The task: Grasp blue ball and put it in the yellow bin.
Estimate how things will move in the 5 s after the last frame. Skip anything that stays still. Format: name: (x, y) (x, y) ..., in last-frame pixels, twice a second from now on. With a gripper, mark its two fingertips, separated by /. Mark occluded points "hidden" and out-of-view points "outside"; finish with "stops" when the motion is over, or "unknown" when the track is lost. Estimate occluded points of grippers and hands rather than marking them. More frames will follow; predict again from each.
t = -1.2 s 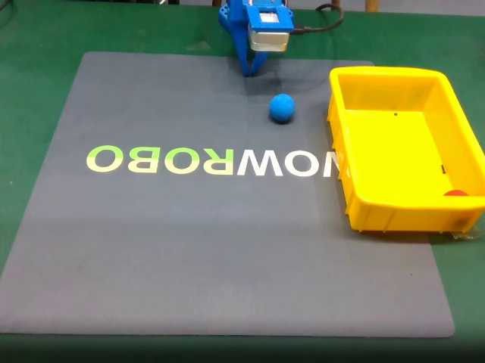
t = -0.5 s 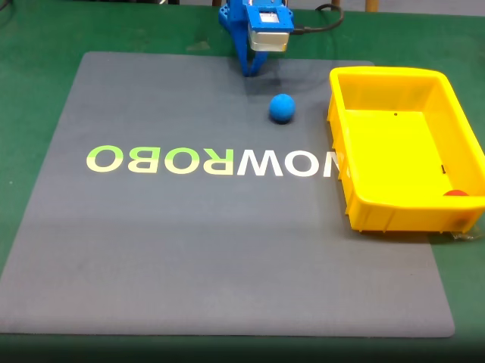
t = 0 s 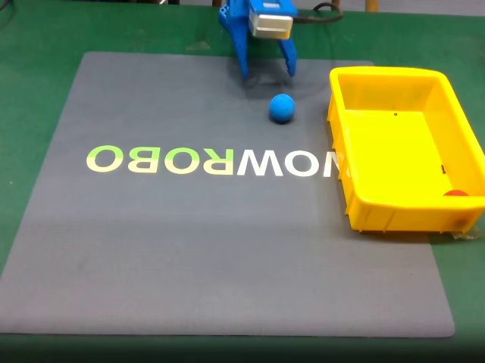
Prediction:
blue ball: (282, 107) (282, 107) (282, 107) (282, 107) (282, 107) (280, 108) (277, 109) (284, 61) (368, 43) (416, 50) (411, 94)
blue robot gripper: (246, 76)/(292, 75) (252, 75)/(304, 72) (259, 85)/(311, 80) (261, 99)/(308, 94) (263, 111)/(300, 108) (264, 117)/(294, 114) (265, 117)/(289, 114) (271, 74)/(299, 74) (355, 59)/(382, 54) (406, 52)/(438, 38) (406, 59)/(452, 30)

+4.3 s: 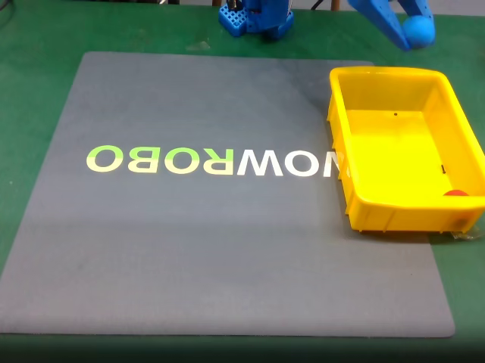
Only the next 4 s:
blue ball: (418, 32) (413, 76) (408, 121) (424, 128) stops
blue robot gripper: (406, 50)/(432, 42) (406, 56)/(446, 33) (405, 63)/(461, 25) (395, 53)/(452, 21) (277, 36)/(289, 33) (244, 78)/(251, 76) stops

